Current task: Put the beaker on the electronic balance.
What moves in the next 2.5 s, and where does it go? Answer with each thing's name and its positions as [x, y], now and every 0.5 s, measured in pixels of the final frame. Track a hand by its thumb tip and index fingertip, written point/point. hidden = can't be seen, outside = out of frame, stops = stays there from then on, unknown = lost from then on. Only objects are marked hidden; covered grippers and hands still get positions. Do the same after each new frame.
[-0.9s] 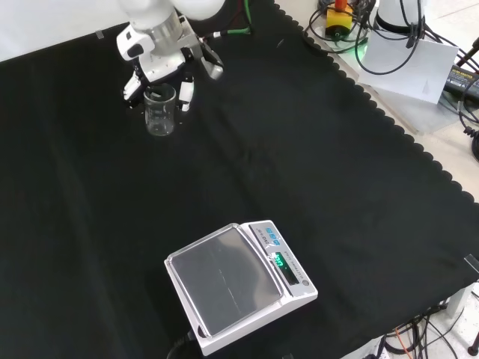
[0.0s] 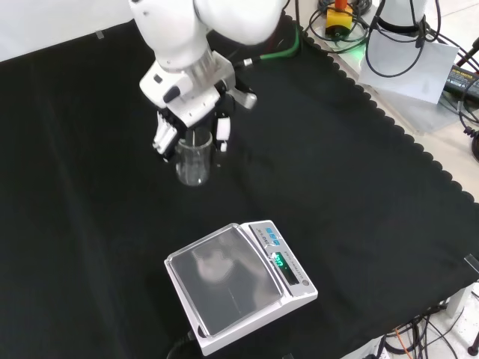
clear glass beaker: [194, 157] [208, 196] [221, 234] [232, 257] [236, 255] [239, 254]
white five-fingered robot hand: [218, 161]/[173, 159] [231, 198]/[188, 202] [245, 234]/[203, 245] [257, 254]/[209, 270] [268, 247]/[203, 268] [276, 242]/[198, 266]

